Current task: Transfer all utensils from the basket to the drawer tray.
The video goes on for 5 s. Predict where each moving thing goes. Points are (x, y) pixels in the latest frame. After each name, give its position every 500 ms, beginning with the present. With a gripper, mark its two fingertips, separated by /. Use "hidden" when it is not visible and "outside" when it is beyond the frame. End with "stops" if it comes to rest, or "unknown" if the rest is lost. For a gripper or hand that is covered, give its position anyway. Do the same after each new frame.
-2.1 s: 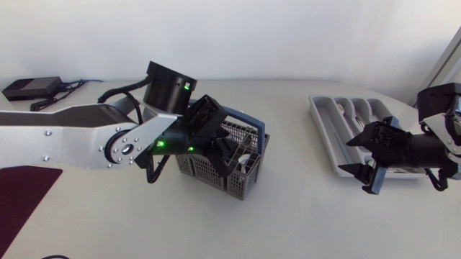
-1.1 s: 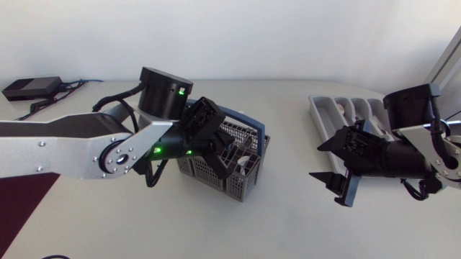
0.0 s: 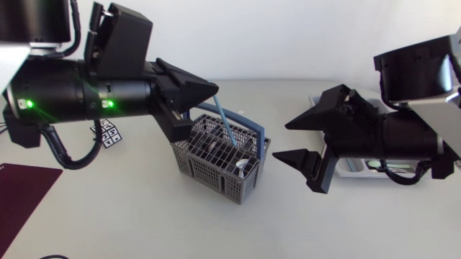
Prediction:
blue straw: (225, 122) (234, 131) (237, 129) (236, 132) (257, 129) (316, 112) (349, 122) (344, 136) (342, 149) stops
robot's left gripper: (218, 87)/(218, 88) (225, 93)/(225, 93) (226, 88)/(226, 88) (224, 88)/(226, 89) (197, 45)/(214, 47) (155, 38)/(174, 39) (154, 80)/(174, 90) (152, 99)/(171, 110) (166, 114)/(183, 127) (176, 132)/(192, 146) (176, 134)/(192, 149)
robot's right gripper: (272, 158)/(285, 128) (239, 160)/(252, 132) (232, 153)/(236, 143) (235, 149)/(236, 148) (246, 157)/(246, 156) (319, 129)/(320, 128) (345, 135)/(346, 134) (341, 147)/(342, 147) (335, 146)/(350, 144) (286, 151)/(301, 142) (265, 156)/(279, 148)

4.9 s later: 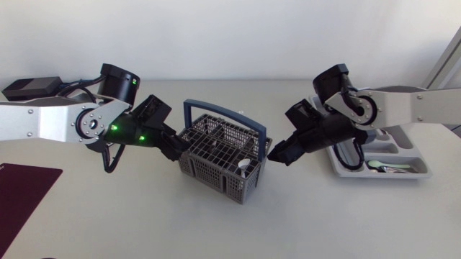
white spoon: (243, 171) (245, 164) (248, 156) (248, 156) (248, 156) (248, 156) hidden hidden hidden hidden hidden
robot's left gripper: (176, 133)/(192, 147) (175, 140)/(191, 156) (173, 134)/(189, 151) (179, 121)/(196, 144) (215, 129)/(232, 154) (242, 134)/(256, 157) (246, 135)/(257, 152) (252, 140)/(256, 146) (256, 135)/(256, 136) (260, 119)/(261, 119) (250, 104)/(250, 104)
robot's right gripper: (267, 160)/(281, 150) (258, 138)/(272, 130) (263, 143)/(277, 135) (277, 142)/(293, 130) (273, 160)/(288, 146) (276, 167)/(290, 153) (281, 169)/(295, 156) (282, 168)/(297, 155) (283, 168)/(297, 155) (283, 167)/(298, 153) (281, 159)/(296, 142)

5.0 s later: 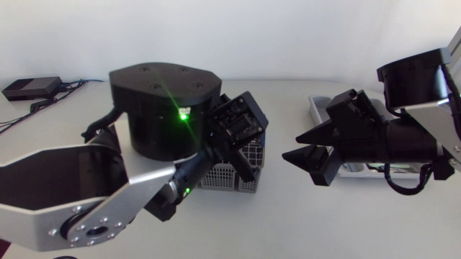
white spoon: hidden (252, 132) (253, 131) (254, 130) (257, 135) (301, 140) (368, 154) (398, 160) (395, 163) (389, 165) (389, 165)
robot's left gripper: (250, 104)/(250, 104) (250, 103)/(250, 103) (250, 106)/(250, 107) (249, 105)/(250, 105) (232, 86)/(251, 100) (200, 51)/(227, 68) (194, 93)/(215, 113) (192, 100)/(213, 120) (194, 104)/(214, 124) (195, 108)/(215, 128) (195, 119)/(213, 140)
robot's right gripper: (281, 159)/(296, 142) (253, 152)/(269, 133) (246, 136)/(260, 121) (249, 131)/(252, 128) (249, 134)/(249, 133) (285, 143)/(286, 142) (360, 164)/(361, 163) (389, 164)/(389, 163) (390, 163)/(391, 161) (396, 163)/(402, 147) (355, 156)/(366, 138)

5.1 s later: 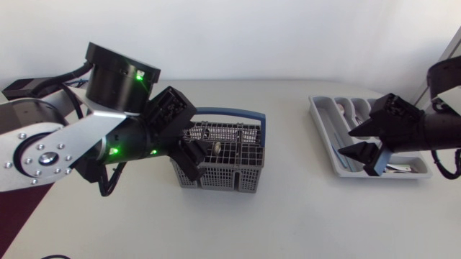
gray cutlery basket with blue handle: (218, 153) (218, 153) (218, 152) (218, 151) (218, 150) (218, 149) (218, 148) (217, 147) (220, 147) (227, 146) (232, 146)
small metal spoon: (217, 155) (217, 155) hidden hidden hidden (217, 154) (217, 154) (216, 153) (216, 153) (222, 148) (234, 137)
robot's left gripper: (194, 124)/(212, 146) (190, 136)/(205, 157) (185, 140)/(198, 162) (185, 140)/(199, 161) (186, 140)/(199, 161) (185, 141)/(198, 162) (185, 143)/(198, 164) (185, 144)/(198, 164) (187, 146)/(199, 166) stops
robot's right gripper: (337, 155)/(347, 137) (268, 151)/(283, 136) (221, 150)/(240, 141) (213, 152)/(228, 147) (211, 149)/(224, 145) (209, 143)/(220, 140) (213, 146)/(218, 145) (213, 146)/(213, 145) (214, 146)/(214, 146) (218, 138)/(218, 138) (233, 124)/(233, 124)

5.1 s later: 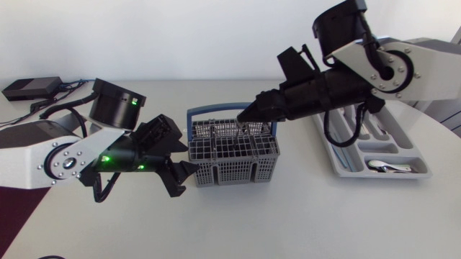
gray cutlery basket with blue handle: (233, 146) (233, 146) (233, 146) (233, 146) (233, 146) (233, 146) (233, 146) (233, 146) (227, 142) stops
small metal spoon: (237, 135) (282, 114) (359, 129) (401, 154) (396, 166) (395, 170) stops
robot's left gripper: (188, 148)/(201, 169) (189, 149)/(201, 170) (187, 148)/(199, 170) (185, 150)/(198, 171) (182, 149)/(195, 170) (175, 144)/(188, 163) (170, 146)/(184, 162) (175, 144)/(189, 159) (171, 139)/(186, 152) (168, 137)/(183, 150) (153, 130)/(170, 143)
robot's right gripper: (238, 119)/(238, 119) (287, 97)/(287, 97) (369, 118)/(369, 118) (405, 148)/(405, 148) (394, 164)/(398, 164) (378, 153)/(398, 146) (314, 150)/(333, 140) (281, 152)/(291, 146) (271, 152)/(280, 147) (269, 151)/(278, 146) (285, 154)/(305, 145)

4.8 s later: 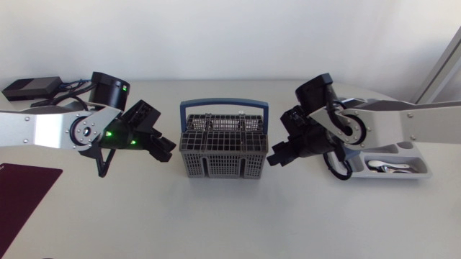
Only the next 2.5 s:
robot's left gripper: (162, 134)/(177, 146) (134, 119)/(158, 135) (96, 113)/(129, 130) (75, 123)/(114, 140) (64, 141)/(104, 152) (61, 159)/(101, 163)
robot's right gripper: (276, 156)/(289, 149) (304, 146)/(333, 135) (342, 142)/(379, 129) (367, 147)/(411, 137) (368, 155)/(413, 149) (363, 161)/(404, 160)

